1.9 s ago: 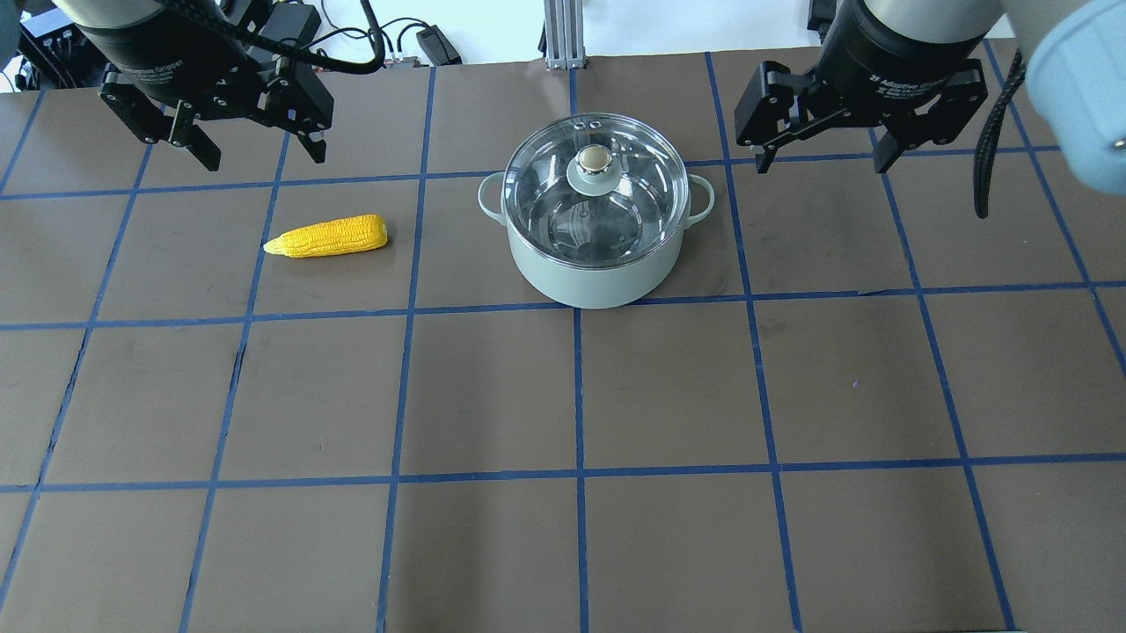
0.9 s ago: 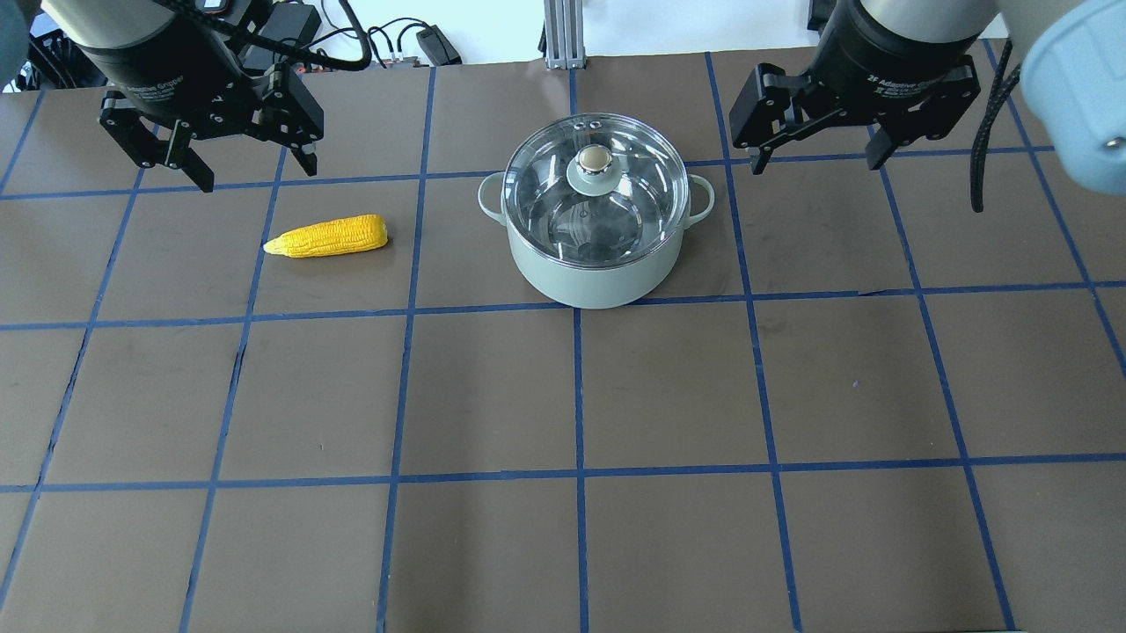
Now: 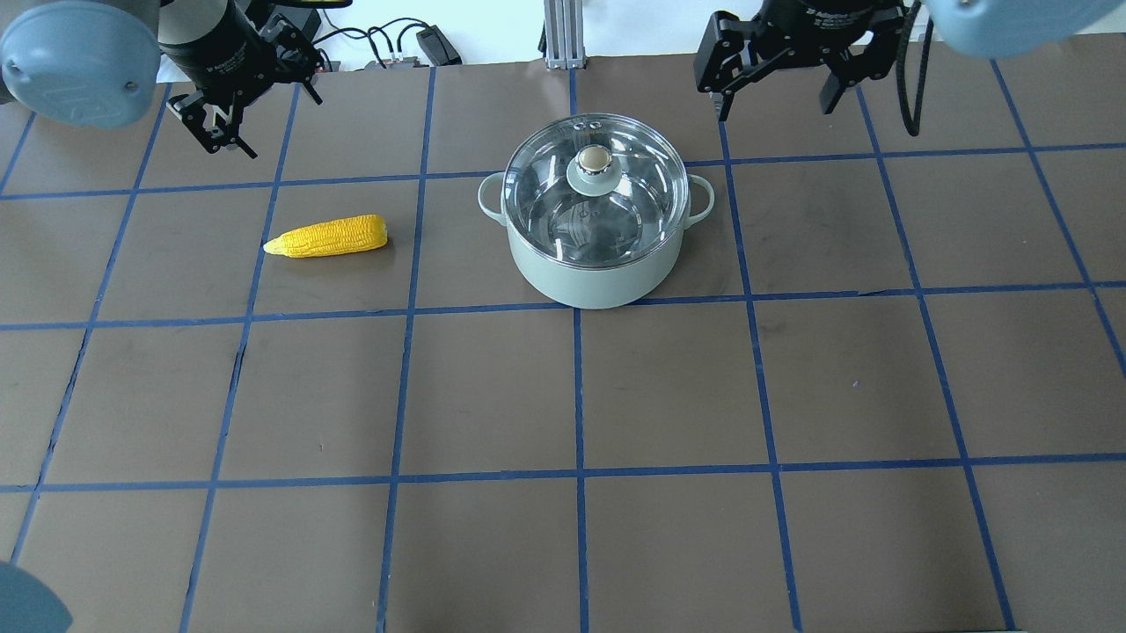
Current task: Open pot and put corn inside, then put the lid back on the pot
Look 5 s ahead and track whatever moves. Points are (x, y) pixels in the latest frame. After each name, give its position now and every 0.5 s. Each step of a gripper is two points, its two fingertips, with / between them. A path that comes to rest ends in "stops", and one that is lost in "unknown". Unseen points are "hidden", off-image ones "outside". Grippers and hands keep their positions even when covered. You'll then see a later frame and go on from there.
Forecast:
robot's left gripper: (256, 152)/(311, 102) (249, 179)/(293, 124) (236, 184)/(268, 125) (236, 194)/(263, 136) (252, 197)/(271, 138) (305, 231)/(313, 182) (308, 247)/(310, 202) (316, 260)/(319, 217) (322, 269)/(326, 226) (333, 263)/(338, 224) (341, 258)/(345, 231)
robot's right gripper: (719, 112)/(814, 106) (602, 122)/(682, 122) (553, 158)/(625, 158) (567, 170)/(631, 171) (567, 170)/(628, 172) (574, 171)/(621, 174) (584, 168)/(621, 171) (578, 167)/(620, 170) (574, 158)/(621, 163) stops

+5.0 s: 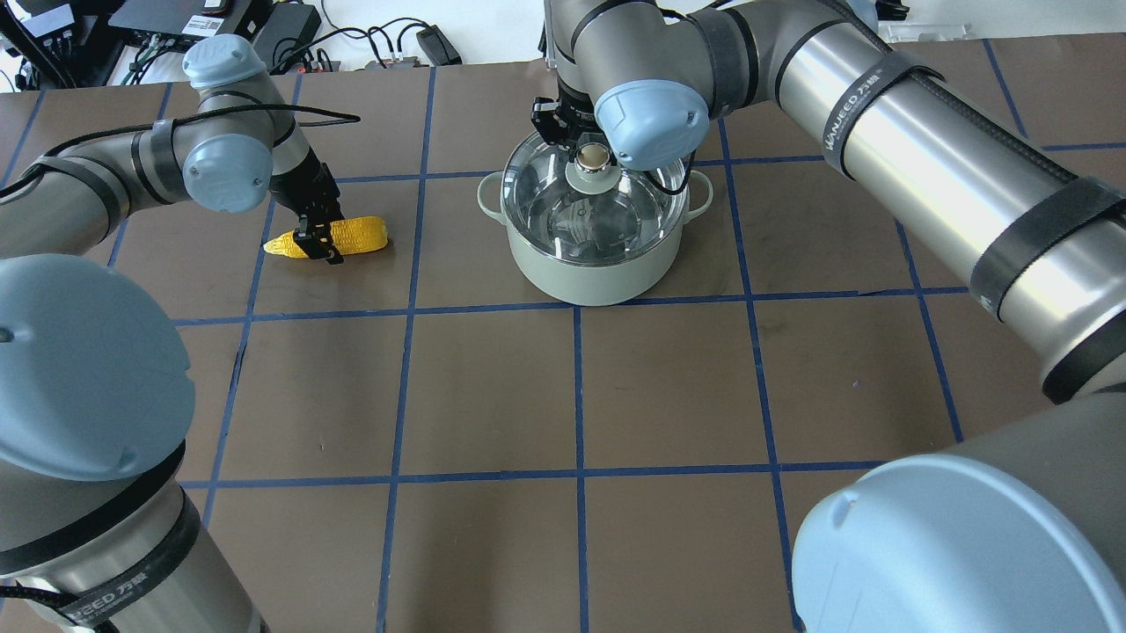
yellow corn cob: (329, 237) (330, 223) (343, 188) (392, 146) (494, 133) (554, 147) (578, 172) (584, 177) (592, 192) (600, 207) (602, 211)
glass pot lid: (593, 186) (629, 162) (715, 171) (780, 206) (801, 228) (804, 230) (804, 230) (804, 229) (803, 223) (802, 218) (799, 189)
robot's left gripper: (341, 258)/(344, 230) (347, 242)/(349, 220) (357, 197)/(361, 174) (438, 147)/(441, 125) (527, 145)/(527, 122) (568, 163)/(564, 142) (594, 186)/(588, 166) (597, 191)/(592, 172) (599, 200)/(588, 158) (596, 189)/(585, 132) (565, 155)/(572, 86)
robot's right gripper: (579, 154)/(615, 157) (598, 121)/(638, 123) (719, 123)/(770, 122) (769, 171)/(825, 170) (776, 177)/(832, 175) (776, 176)/(832, 174) (776, 176)/(832, 174) (775, 174)/(832, 173) (775, 172)/(831, 171) (774, 168)/(830, 166) (783, 136)/(838, 137)

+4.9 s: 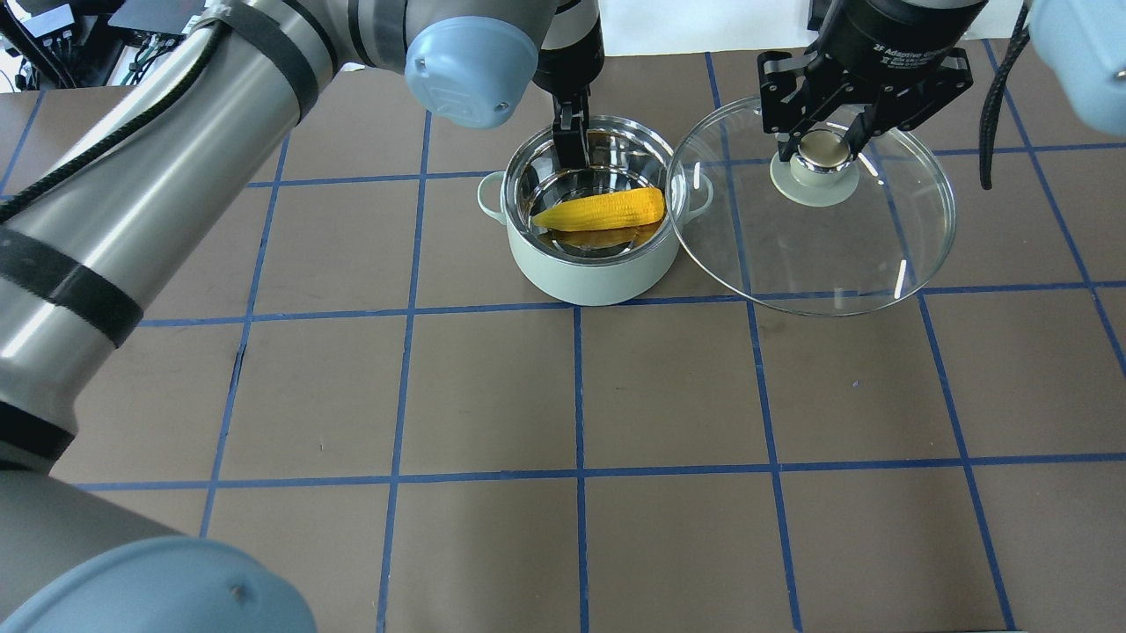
glass pot lid: (813, 206) (760, 146) (640, 163) (603, 182) (589, 190) (591, 190) stops
robot's left gripper: (579, 163)/(579, 97) (483, 155)/(503, 84) (345, 167)/(384, 96) (226, 163)/(295, 103) (194, 162)/(276, 111) (191, 157)/(281, 119) (180, 150)/(275, 118) (170, 143)/(269, 116) (187, 139)/(285, 117) (205, 147)/(301, 123) (193, 166)/(292, 143)
robot's right gripper: (784, 153)/(840, 152) (745, 101)/(794, 101) (610, 125)/(651, 127) (570, 153)/(608, 154) (573, 154)/(610, 158) (580, 153)/(616, 159) stops

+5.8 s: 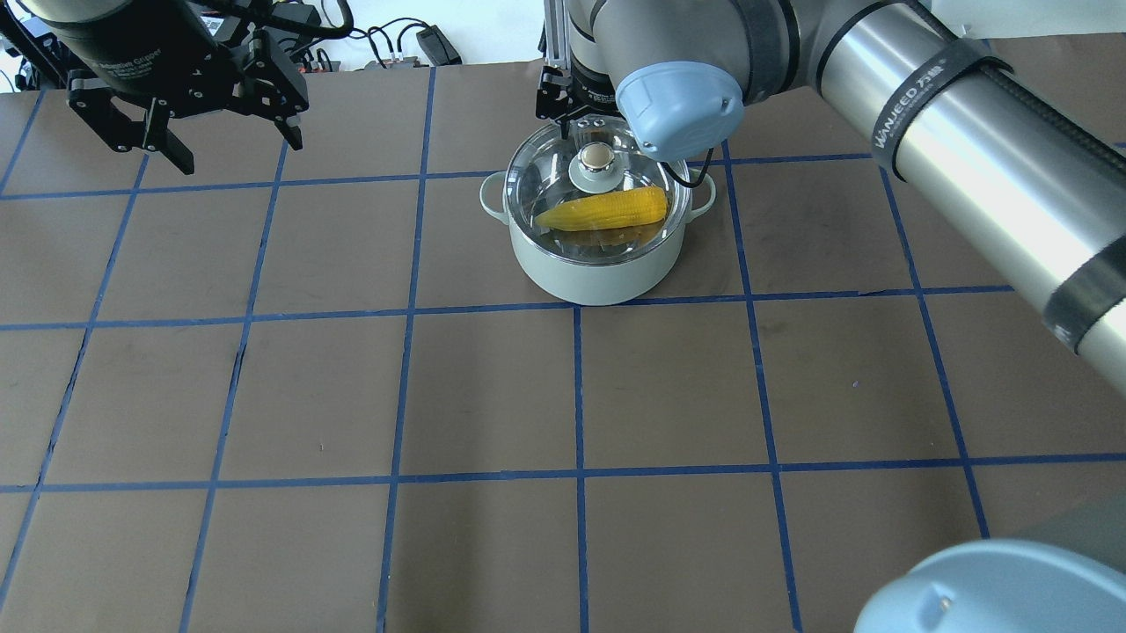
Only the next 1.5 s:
robot's right gripper: (573, 134)/(645, 144) (651, 146)/(738, 160) (722, 184)/(827, 200) (729, 192)/(836, 207)

